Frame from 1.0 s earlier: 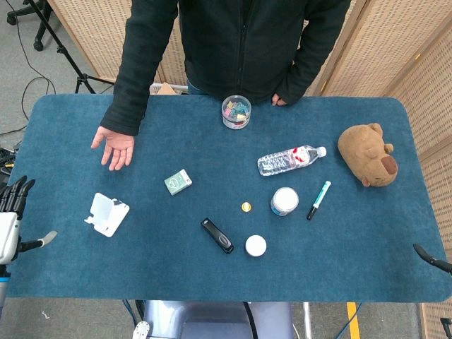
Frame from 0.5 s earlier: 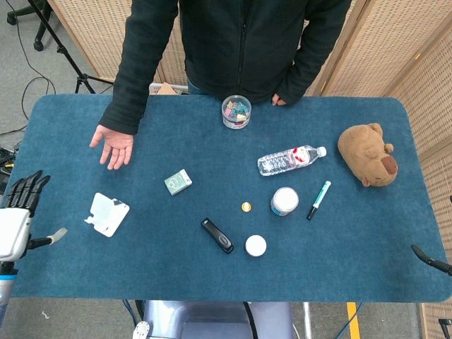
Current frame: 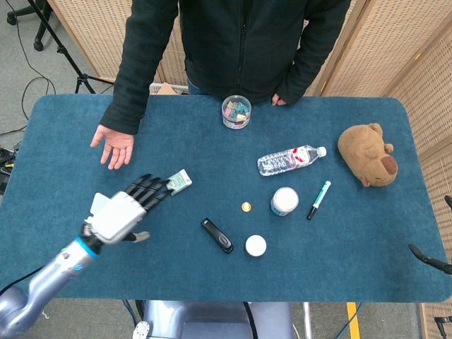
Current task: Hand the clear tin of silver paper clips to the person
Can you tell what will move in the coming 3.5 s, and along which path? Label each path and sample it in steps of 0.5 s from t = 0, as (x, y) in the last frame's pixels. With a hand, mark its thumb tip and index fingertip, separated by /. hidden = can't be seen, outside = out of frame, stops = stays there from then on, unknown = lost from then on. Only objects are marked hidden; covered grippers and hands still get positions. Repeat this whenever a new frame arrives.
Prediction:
clear tin of silver paper clips: (256, 246) (256, 246) (256, 246) (254, 246) (245, 237) (227, 210) (143, 171) (123, 155)
left robot hand: (149, 234)/(171, 191) (206, 254)/(245, 220) (231, 261)/(267, 230) (239, 258)/(268, 234) (237, 246)/(260, 224) (219, 221)/(239, 197) (141, 185)/(148, 158) (123, 169)/(124, 141)

